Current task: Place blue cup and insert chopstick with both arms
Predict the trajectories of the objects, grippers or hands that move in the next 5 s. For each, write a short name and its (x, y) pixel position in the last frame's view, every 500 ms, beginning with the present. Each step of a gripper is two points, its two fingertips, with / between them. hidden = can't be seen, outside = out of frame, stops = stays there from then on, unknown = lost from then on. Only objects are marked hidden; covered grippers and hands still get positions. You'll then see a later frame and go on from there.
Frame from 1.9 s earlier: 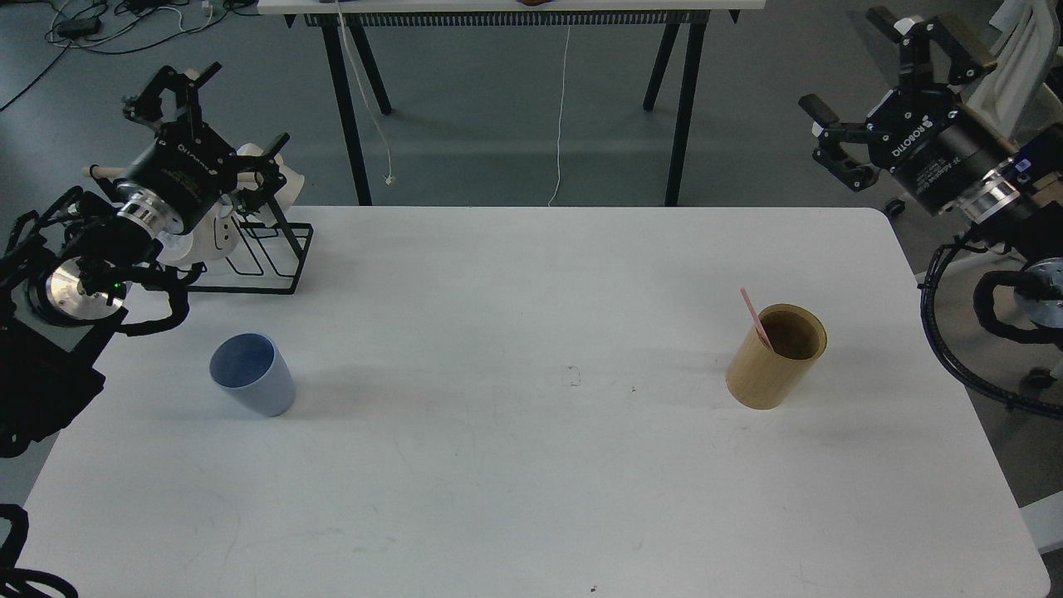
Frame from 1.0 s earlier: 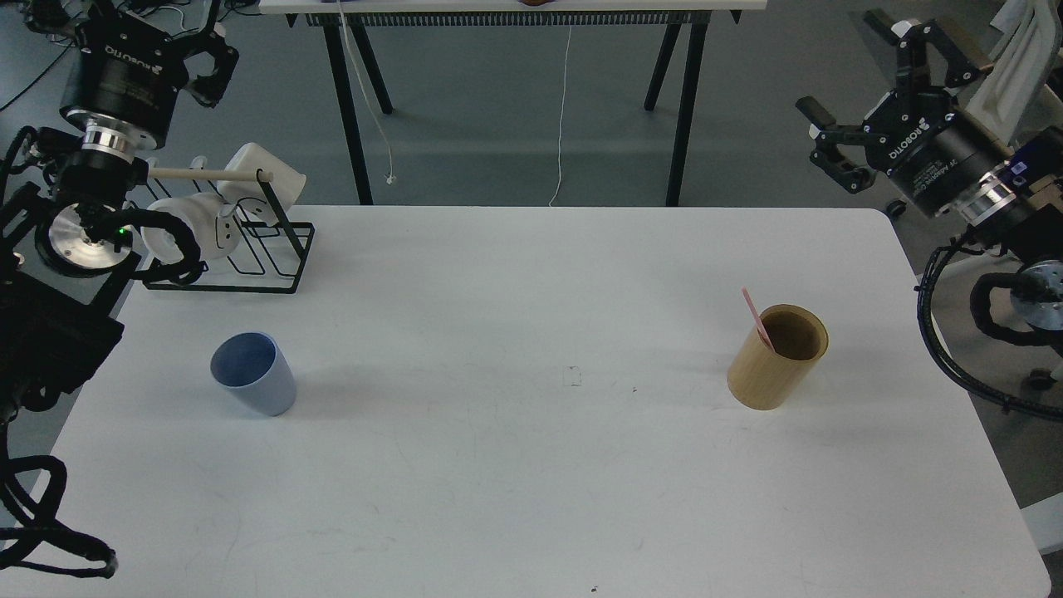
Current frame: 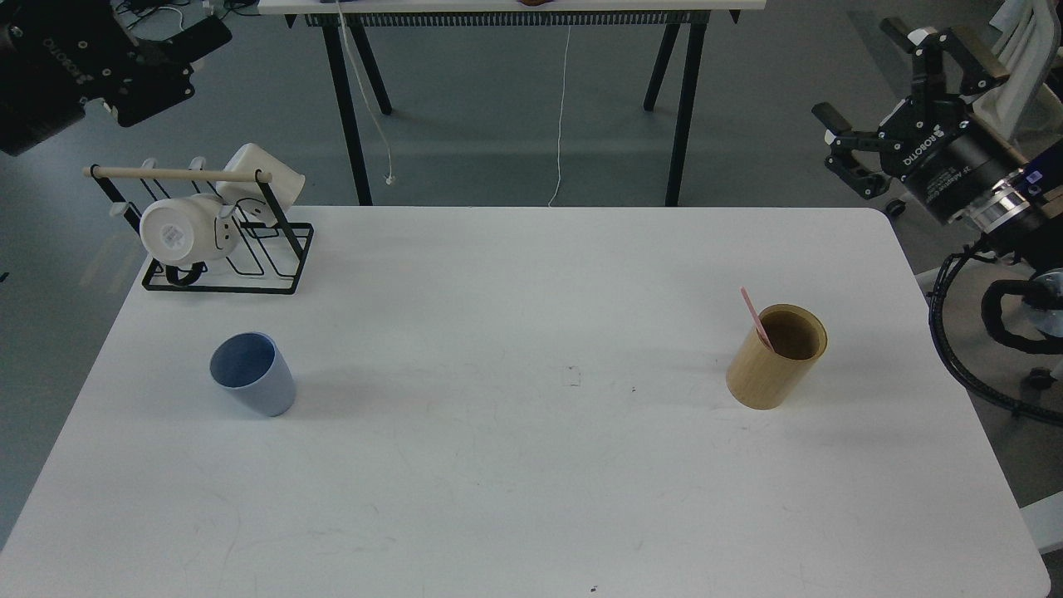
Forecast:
blue cup: (252, 374) (252, 374) (252, 374) (252, 374) (246, 367) (240, 361) (322, 302) (472, 347) (512, 378) stops
robot's left gripper: outside/(221, 41) (260, 272)/(214, 278) (217, 317)/(161, 306) (224, 346)/(174, 337) (220, 367)/(192, 363) (204, 355)/(204, 355) (272, 298)/(272, 298) (477, 302)/(476, 301) (508, 362)/(507, 359) (509, 354)/(502, 337) (554, 344)/(516, 305)
robot's right gripper: (884, 23)/(819, 101) (898, 14)/(830, 93) (896, 30)/(830, 108) (901, 35)/(835, 111) (900, 37)/(835, 113) (900, 46)/(835, 121) (930, 47)/(864, 120) (1010, 50)/(940, 121) (1032, 52)/(961, 123) (1060, 41)/(976, 111) (1027, 41)/(955, 113)

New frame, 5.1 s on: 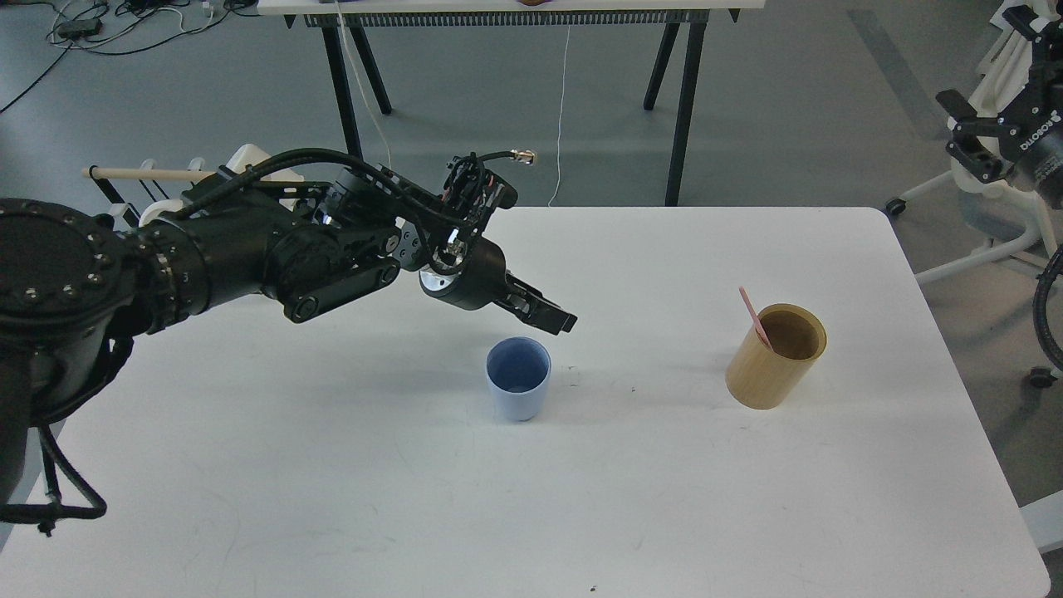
pink chopstick: (766, 337) (766, 337) (766, 337) (766, 337) (766, 336) (766, 332) (766, 321) (781, 304) stops
robot's left gripper: (565, 324)/(522, 295) (559, 138)/(529, 172) (515, 48)/(506, 104) (492, 68)/(485, 123) (483, 80)/(476, 134) (480, 86)/(474, 141) (464, 78)/(464, 136) (468, 79)/(467, 136) (463, 84)/(463, 141) (455, 90)/(454, 147) (455, 95)/(454, 151)
robot's right gripper: (1006, 9)/(945, 86) (780, 123)/(813, 129) (774, 264)/(820, 220) (713, 304)/(747, 275) (717, 308)/(736, 290) (727, 304)/(736, 295) (754, 285)/(758, 282) (768, 282)/(786, 265) (787, 285)/(817, 261) (748, 281)/(758, 273) (763, 273)/(766, 271)

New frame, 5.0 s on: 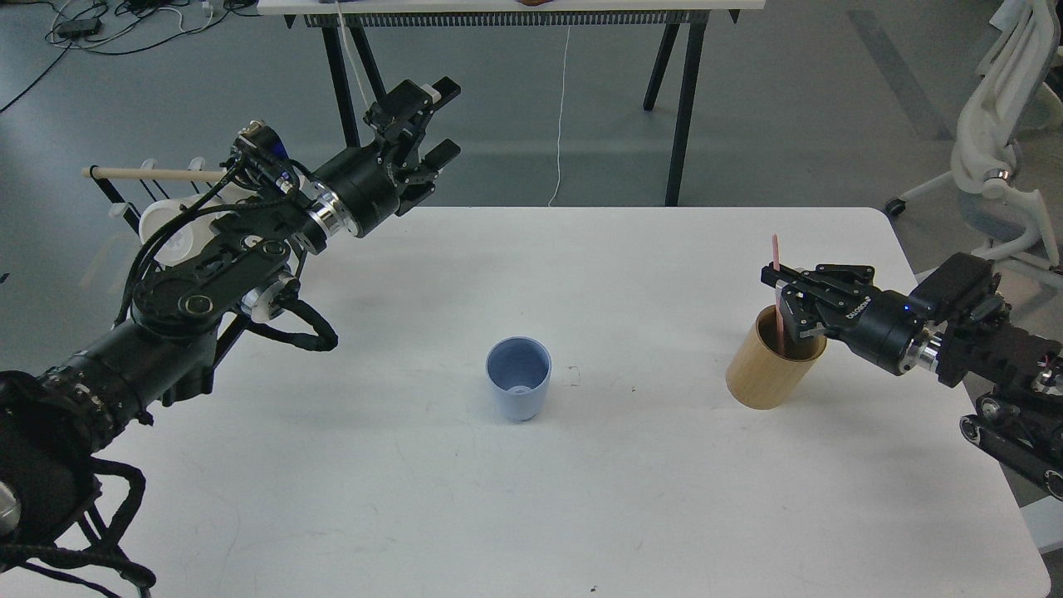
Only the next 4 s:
pink chopstick: (779, 307) (720, 275) (629, 243) (558, 279) (548, 305) (534, 316) (518, 325) stops
robot's left gripper: (455, 95)/(454, 151) (462, 96)/(462, 152) (437, 111)/(437, 166) (416, 112)/(422, 170) (415, 115)/(421, 172) (419, 116)/(425, 173) (419, 114)/(425, 172) (363, 85)/(384, 148) (347, 94)/(371, 157)
robot's right gripper: (762, 274)/(765, 272) (800, 175)/(801, 173) (655, 178)/(656, 177) (547, 237)/(549, 235) (541, 260)/(543, 258) (520, 292)/(533, 281) (501, 287)/(542, 256) (705, 54)/(708, 96) (788, 71)/(726, 141)

